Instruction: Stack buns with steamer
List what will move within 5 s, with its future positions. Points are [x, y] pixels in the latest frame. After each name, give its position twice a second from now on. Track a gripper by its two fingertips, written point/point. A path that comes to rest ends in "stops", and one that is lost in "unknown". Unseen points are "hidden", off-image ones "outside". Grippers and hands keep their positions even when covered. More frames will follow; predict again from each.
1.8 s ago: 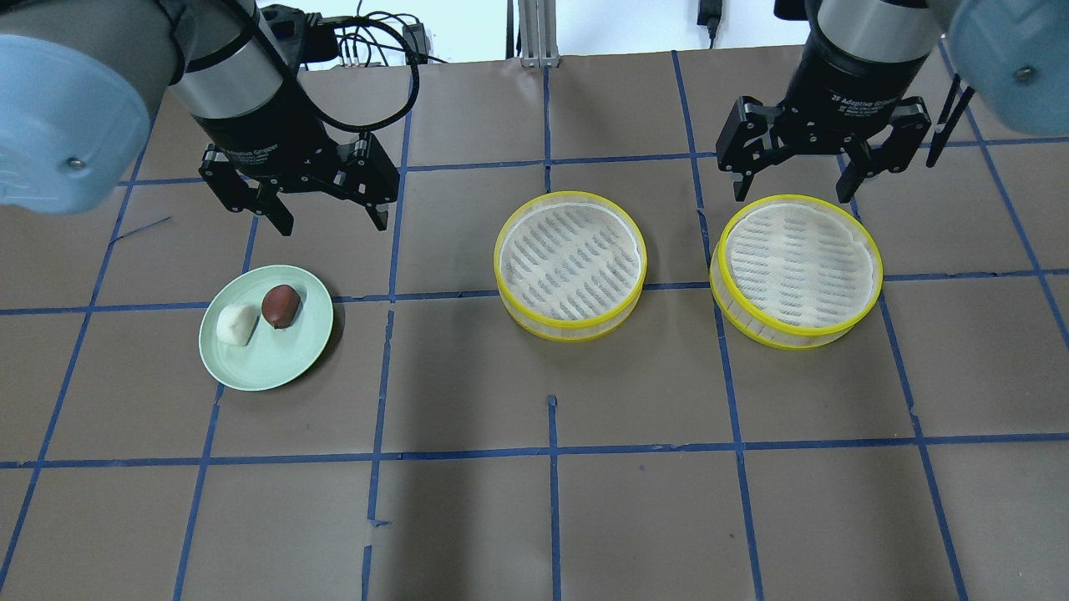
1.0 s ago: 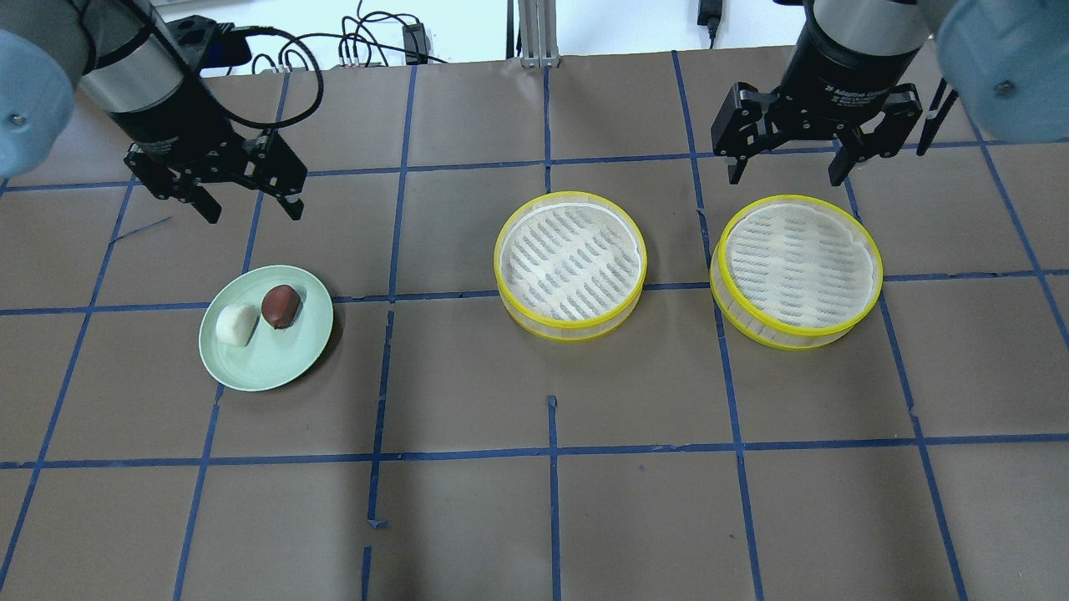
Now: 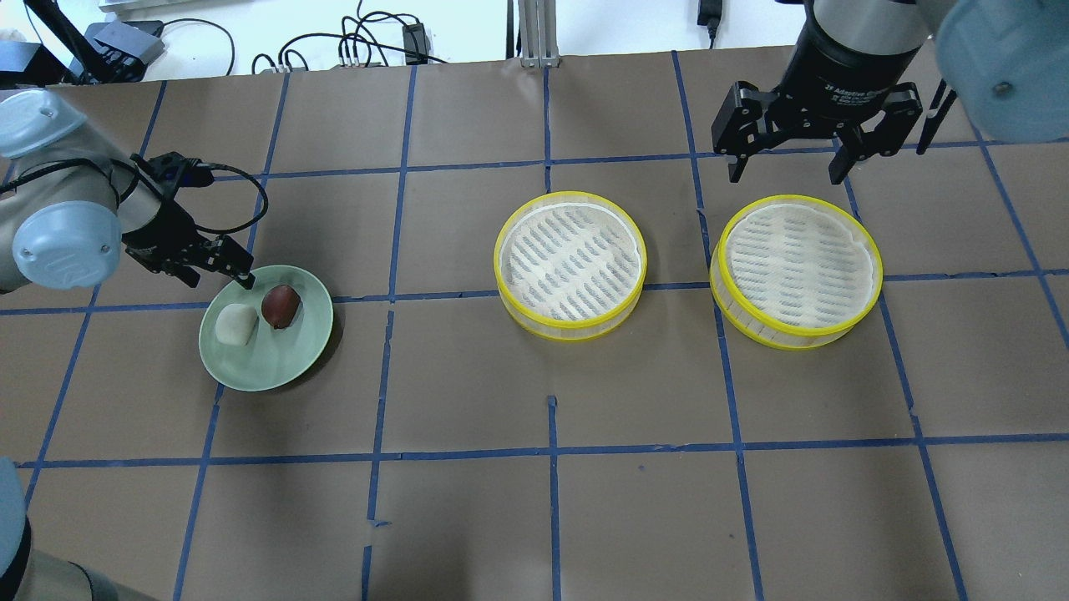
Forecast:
white bun: [237, 324] [237, 324] [237, 324] [237, 324] [224, 296] [330, 245] [493, 230] [557, 250] [567, 273] [605, 287] [600, 286]
robot's left gripper: [200, 283]/[251, 284] [209, 303]/[255, 304] [211, 317]/[247, 319] [220, 321]/[247, 322] [216, 297]/[220, 297] [301, 228]/[305, 228] [502, 219]/[506, 218] [561, 245]/[569, 242] [553, 256]/[594, 243] [550, 252]/[599, 236] [489, 218]/[548, 203]
robot's right gripper: [736, 174]/[829, 177] [737, 174]/[829, 177] [737, 175]/[830, 177] [738, 174]/[830, 177] [738, 179]/[831, 181] [771, 196]/[862, 199] [851, 224]/[933, 227] [872, 226]/[943, 227] [866, 233]/[931, 235] [858, 240]/[918, 241] [846, 256]/[902, 258]

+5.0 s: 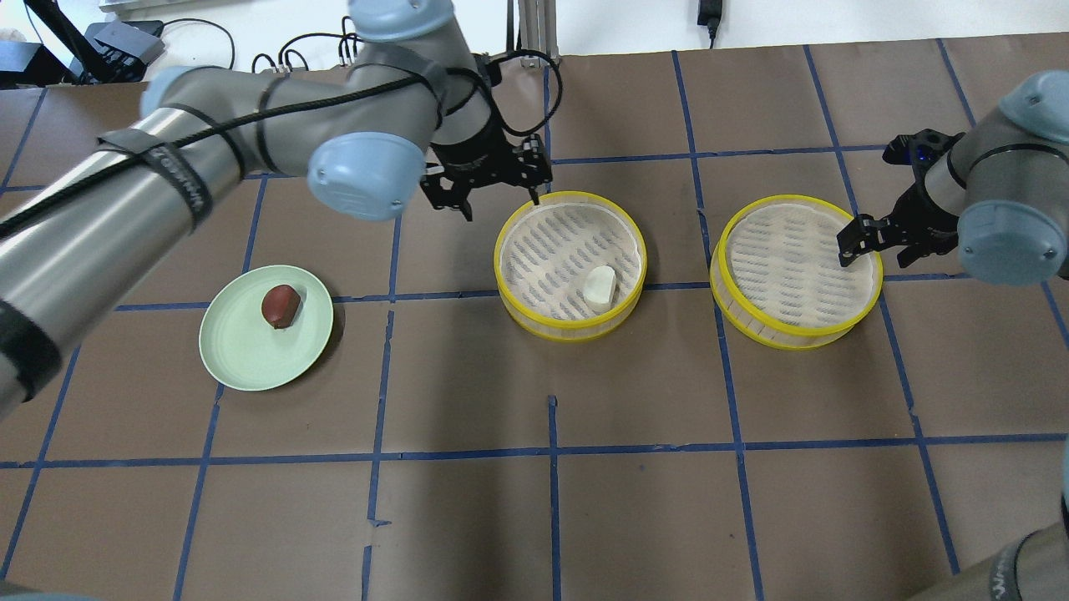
brown bun: [281, 305] [281, 305] [281, 305] [281, 305] [281, 305] [281, 305] [284, 295] [295, 257] [316, 229] [326, 227] [333, 223]
yellow-rimmed steamer basket: [797, 270] [796, 273] [805, 266] [802, 243] [725, 216] [652, 205] [600, 223] [588, 238] [579, 246] stops
robot's left gripper: [473, 215]/[533, 200] [331, 202]/[390, 194] [260, 234]/[315, 231] [249, 254]/[299, 251] [247, 290]/[295, 288] [258, 310]/[300, 309] [273, 304]/[282, 303] [269, 259]/[276, 258] [311, 231]/[318, 230] [321, 230]/[326, 230] [326, 227]/[331, 226]
robot's right gripper: [846, 258]/[900, 259] [851, 268]/[886, 268] [873, 260]/[879, 260] [898, 232]/[904, 232] [818, 202]/[824, 203] [729, 210]/[735, 211] [677, 233]/[683, 234] [666, 250]/[671, 251] [658, 250]/[664, 251] [653, 250]/[659, 251] [651, 245]/[657, 246]

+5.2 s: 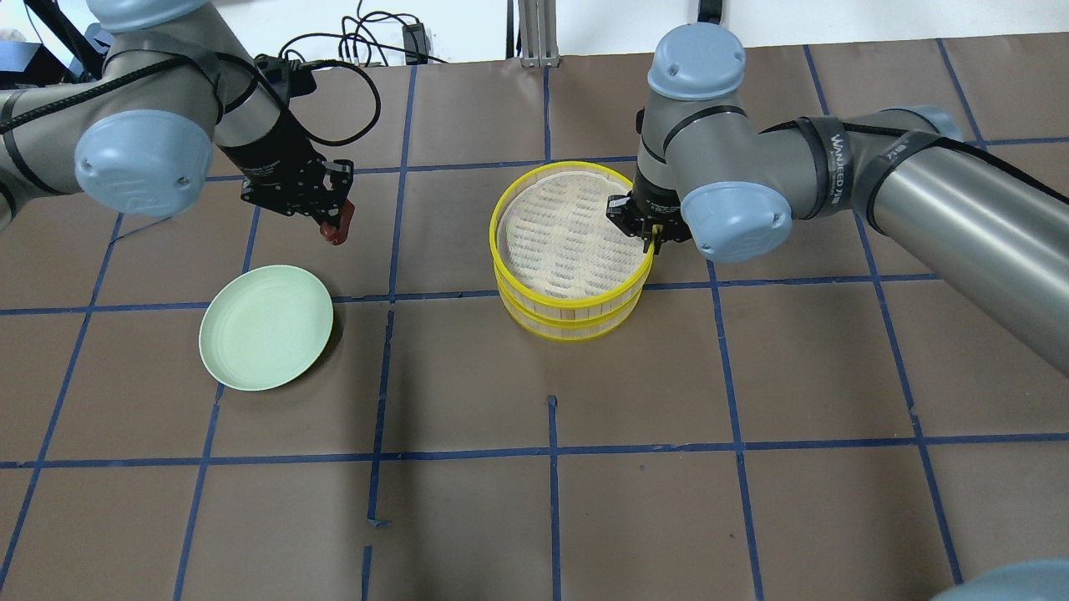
brown bun: [336, 222] [339, 220] [341, 219] [356, 207] [445, 204] [530, 219] [562, 224] [567, 213] [571, 202] [565, 219] [564, 238]
robot's left gripper: [330, 225]/[336, 224] [333, 224]/[339, 224] [334, 224]/[339, 223] [341, 215]/[347, 214] [430, 197]/[436, 195] [546, 224]/[552, 222] [554, 230]/[565, 226] [532, 229]/[587, 210] [521, 218]/[579, 200] [515, 218]/[575, 199] [462, 200]/[526, 180]
robot's right gripper: [650, 244]/[656, 245] [647, 244]/[652, 245] [645, 248]/[655, 249] [640, 238]/[671, 242] [695, 212]/[774, 221] [737, 178]/[828, 186] stops

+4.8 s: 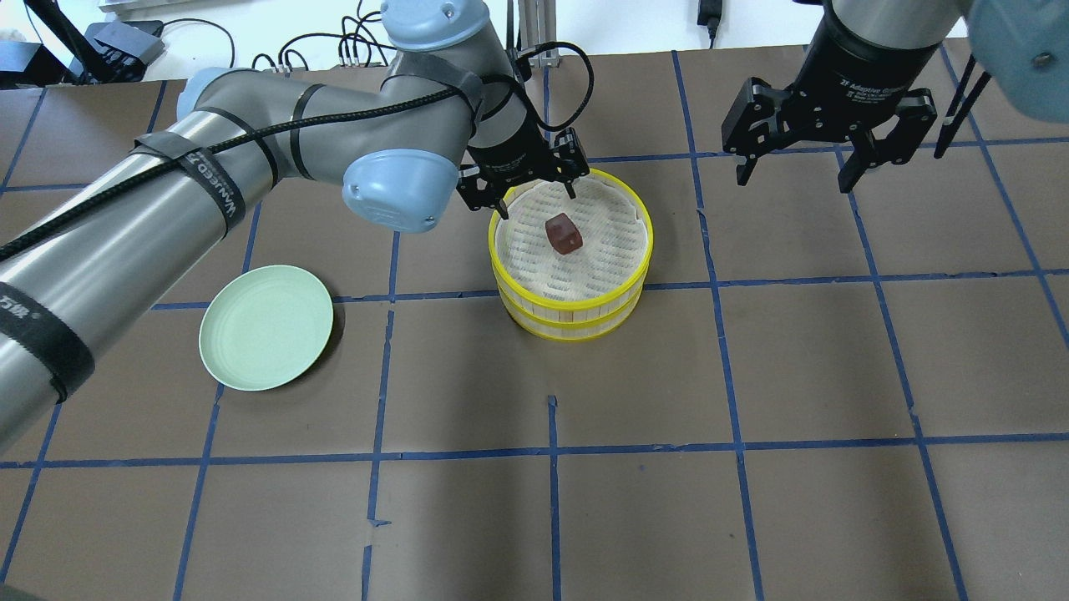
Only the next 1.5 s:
robot's left gripper: [507, 212]/[567, 193] [361, 183]/[435, 165] [261, 206]/[349, 195] [276, 233]/[364, 223]

